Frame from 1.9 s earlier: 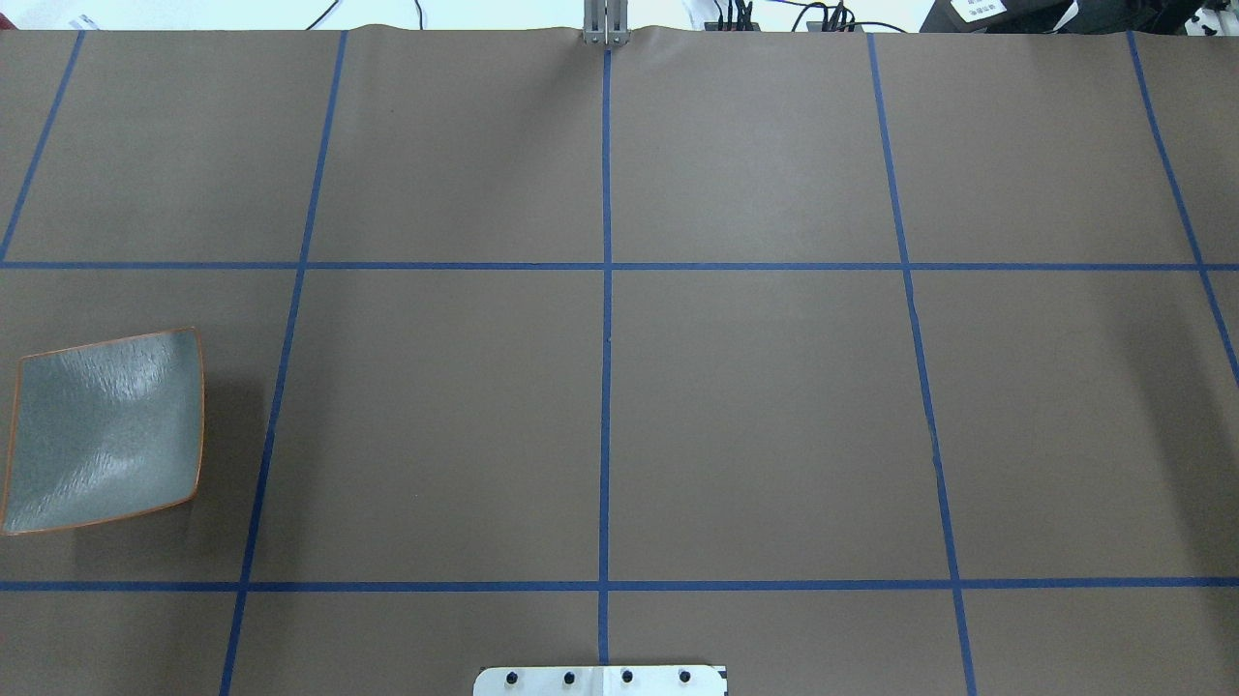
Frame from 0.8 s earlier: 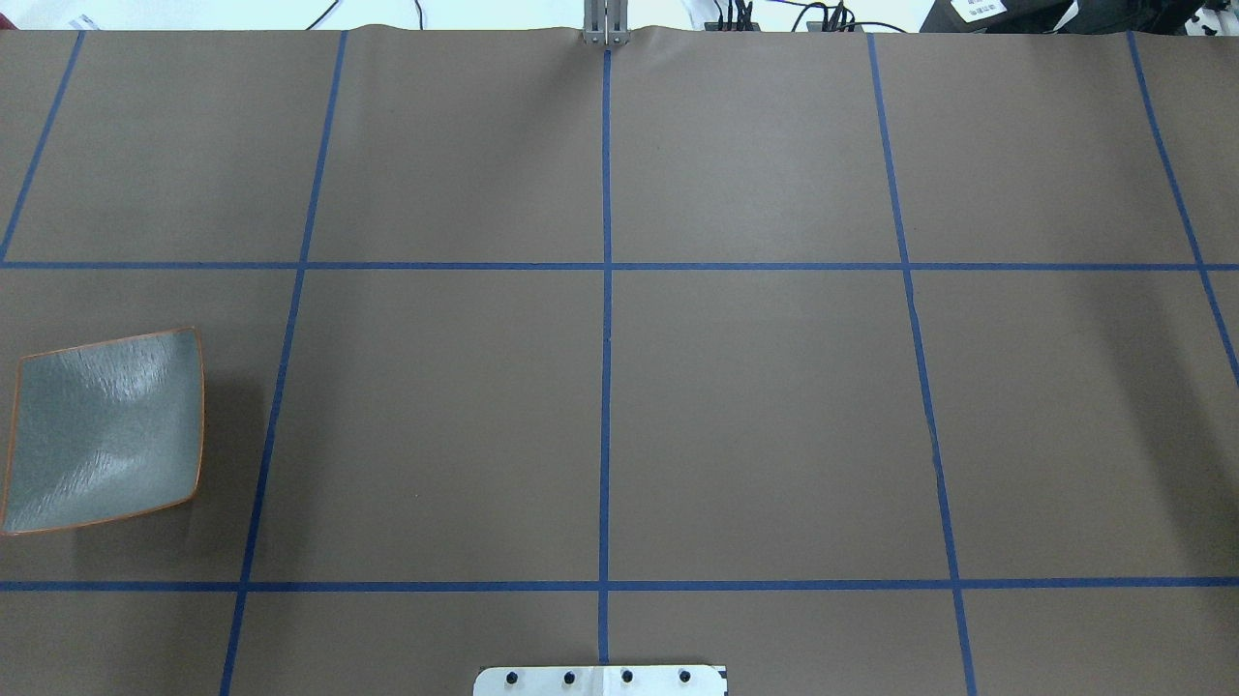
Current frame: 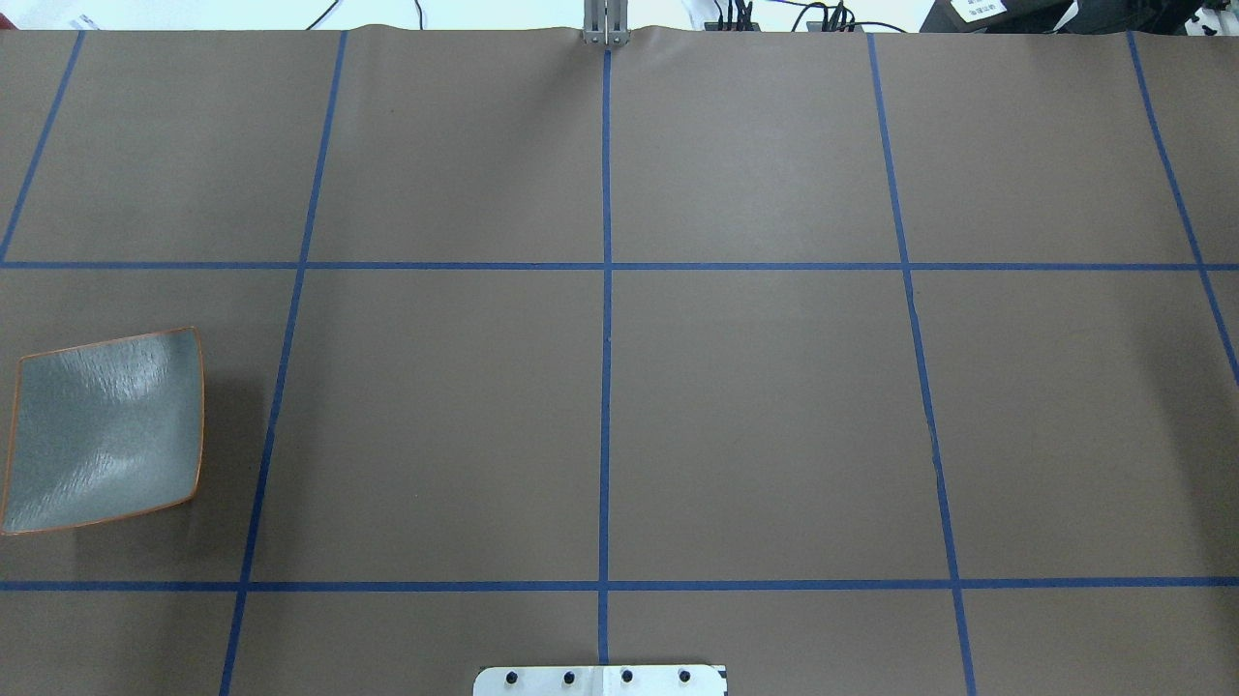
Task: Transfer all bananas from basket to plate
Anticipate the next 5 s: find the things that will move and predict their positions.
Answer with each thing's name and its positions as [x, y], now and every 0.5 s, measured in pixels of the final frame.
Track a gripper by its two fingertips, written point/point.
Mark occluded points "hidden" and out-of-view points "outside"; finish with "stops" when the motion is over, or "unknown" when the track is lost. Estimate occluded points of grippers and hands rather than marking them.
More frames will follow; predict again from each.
greenish-yellow banana: hidden hidden hidden hidden hidden hidden [1216, 155] [1090, 153] [911, 170] [731, 199] [676, 209]
robot's left gripper: outside outside outside outside outside outside outside outside [119, 195]/[168, 179] [324, 198]/[376, 147] [454, 215]/[506, 148]
robot's right gripper: outside outside outside outside outside outside outside [1087, 156]/[1112, 138] [862, 168]/[893, 155] [713, 207]/[748, 190] [639, 236]/[672, 211]

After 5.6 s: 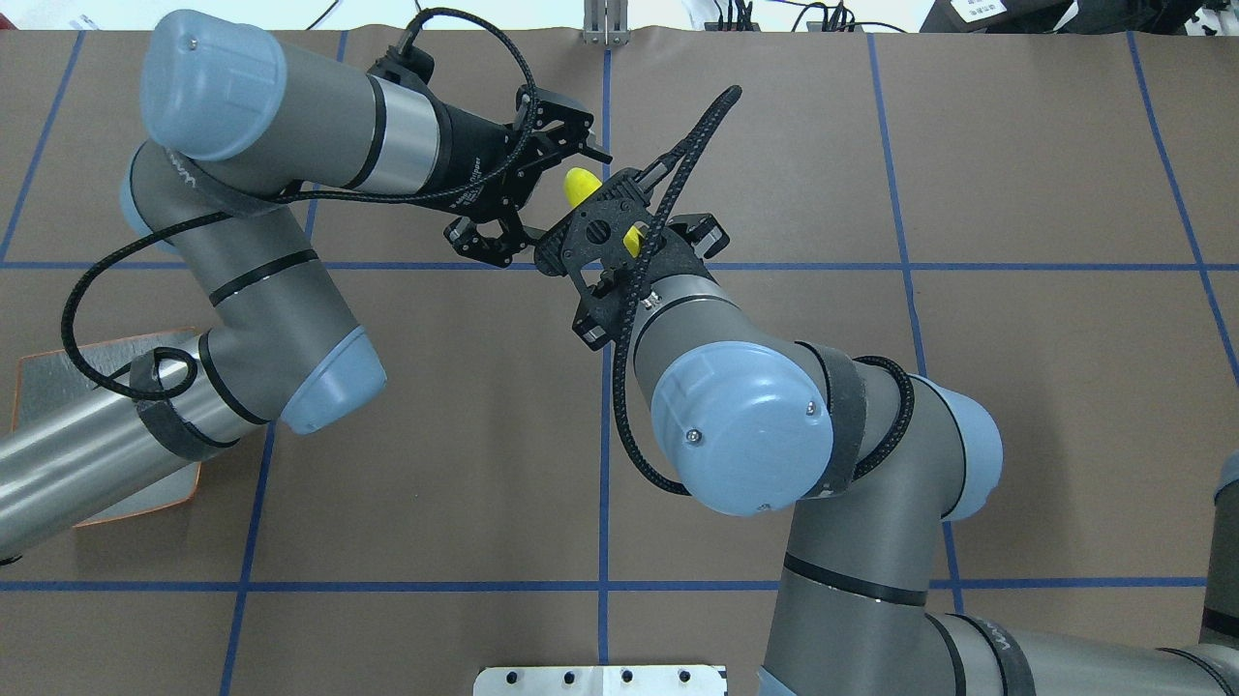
greenish-yellow banana: [612, 220] [602, 232] [602, 234] [575, 244] [476, 275] [316, 335] [155, 413] [103, 429] [112, 416] [104, 423] [96, 430]
robot's left gripper: [555, 238]/[603, 161] [579, 264]/[625, 192] [604, 257]/[623, 229] [596, 250]/[615, 221] [484, 268]/[502, 241] [313, 319]/[332, 295] [173, 407]/[196, 394] [114, 428]/[138, 423] [111, 426]/[140, 421] [107, 417]/[149, 409] [83, 398]/[133, 386]
robot's right gripper: [611, 265]/[643, 238] [595, 275]/[627, 247] [587, 274]/[620, 247] [579, 291]/[655, 233] [675, 246]/[752, 197] [807, 188]/[879, 144] [947, 148]/[1013, 101] [1034, 141]/[1092, 90] [1044, 144]/[1100, 92] stops

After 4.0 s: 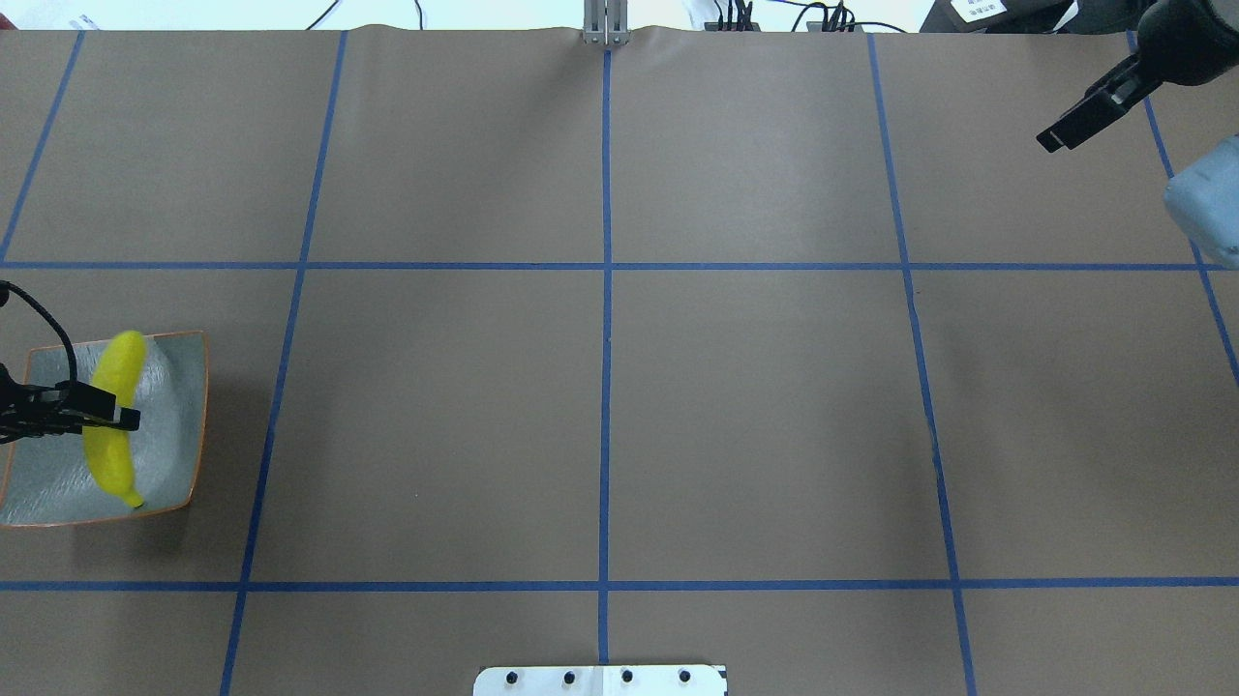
robot's left gripper: [112, 426]/[139, 421] [108, 418]/[149, 410] [85, 399]/[134, 388] [47, 370]/[103, 353] [26, 351]/[81, 340] stops
robot's right gripper: [1044, 144]/[1100, 92] [1044, 144]/[1101, 92] [1045, 146]/[1102, 94] [1076, 151]/[1134, 102] outside outside outside outside outside outside outside

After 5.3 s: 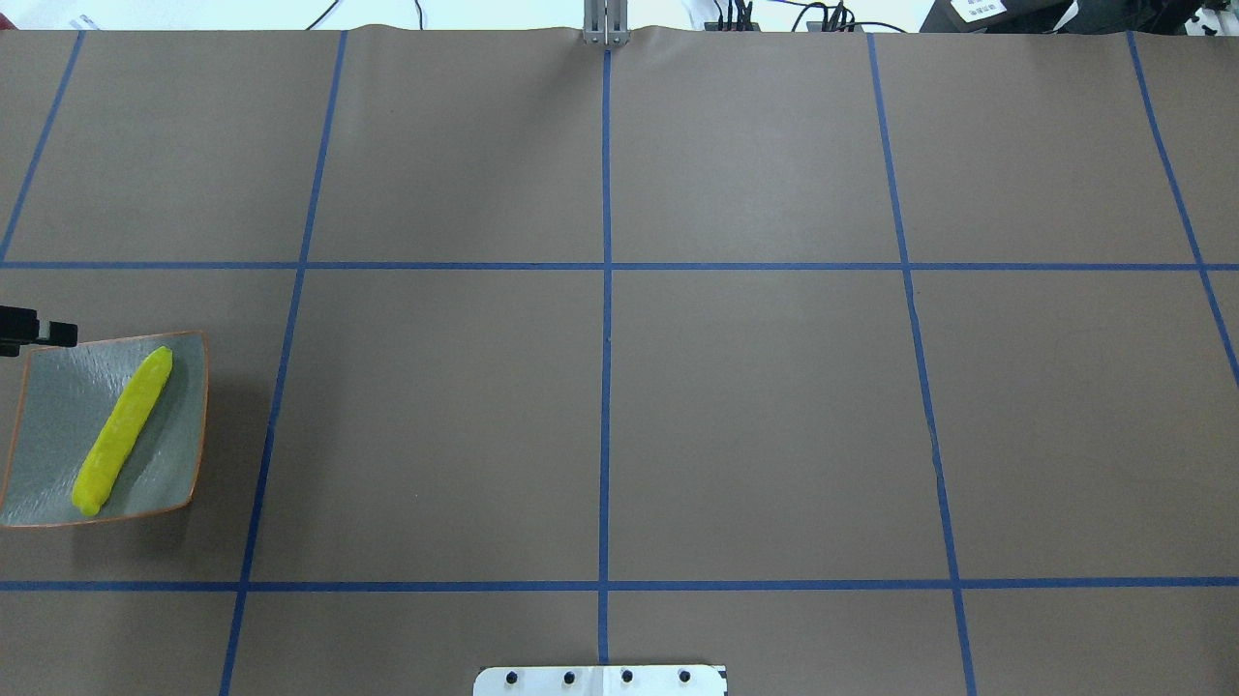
curved yellow banana: hidden hidden hidden hidden hidden hidden [1193, 70] [978, 87] [764, 107] [630, 165] [571, 203]
robot's left gripper: [24, 346]/[77, 338] [25, 346]/[78, 337] [24, 347]/[77, 339] [24, 348]/[78, 340] [32, 343]/[85, 335] [136, 277]/[181, 275] [309, 246]/[353, 230] [417, 265]/[464, 227] [463, 255]/[507, 196] [482, 248]/[524, 183] [515, 217]/[547, 135]
robot's right gripper: outside outside outside outside outside outside [1231, 127]/outside [1012, 119]/[1032, 109] [765, 146]/[791, 142] [626, 212]/[656, 206] [562, 258]/[595, 252]

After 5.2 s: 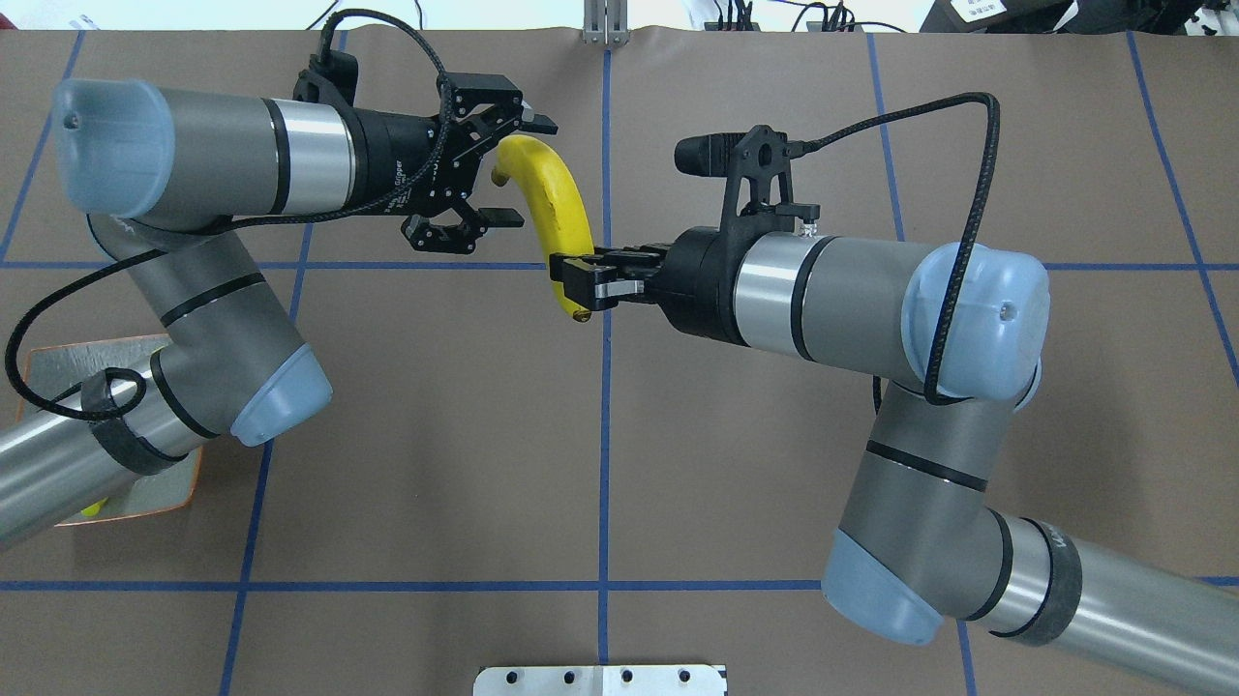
curved yellow banana: [554, 215] [549, 225] [538, 235] [466, 247] [394, 260] [226, 328] [46, 401] [32, 412] [93, 423] stops
robot's left gripper: [521, 214]/[552, 131] [531, 213]/[558, 139] [545, 197]/[560, 159] [536, 192]/[550, 155] [421, 220]/[437, 187] [218, 292]/[240, 273] [80, 366]/[108, 360] [51, 376]/[83, 372] [28, 372]/[93, 366] [43, 354]/[104, 347] [50, 344]/[111, 337]
robot's right gripper: [552, 267]/[585, 260] [543, 276]/[577, 269] [540, 274]/[587, 265] [573, 257]/[648, 246] [741, 183]/[810, 180] [923, 193]/[987, 175] [1069, 224]/[1126, 194] [1133, 227]/[1185, 195] [1157, 218]/[1210, 186] outside outside

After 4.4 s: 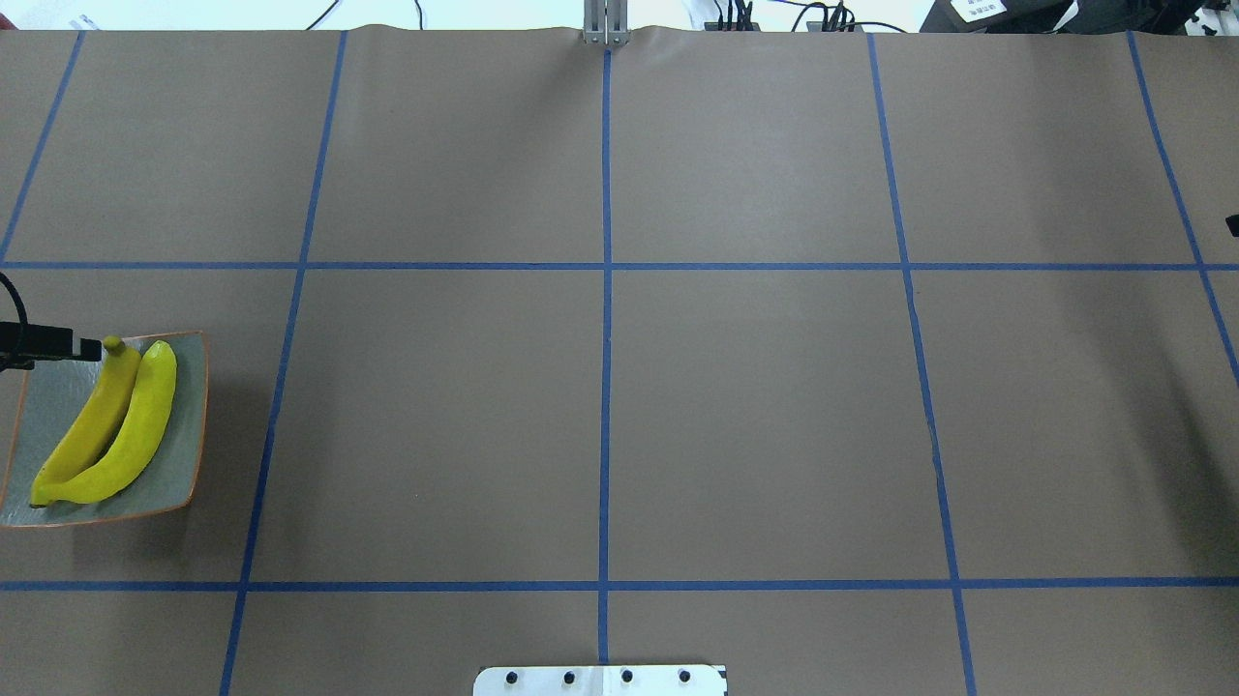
dark-tipped yellow banana: hidden hidden hidden hidden hidden hidden hidden hidden hidden [1088, 95] [860, 142]
robot's left gripper: [38, 359]/[100, 352] [50, 345]/[110, 338] [51, 339]/[111, 333] [55, 334]/[115, 328] [63, 328]/[122, 323] [66, 326]/[125, 321] [64, 328]/[124, 322] [74, 321]/[133, 316] [202, 274]/[254, 275] [356, 263]/[407, 250] [458, 246]/[510, 208]
robot's right gripper: [1234, 228]/outside outside outside outside outside outside outside outside outside [1061, 93]/[1090, 78] [830, 136]/[859, 128]

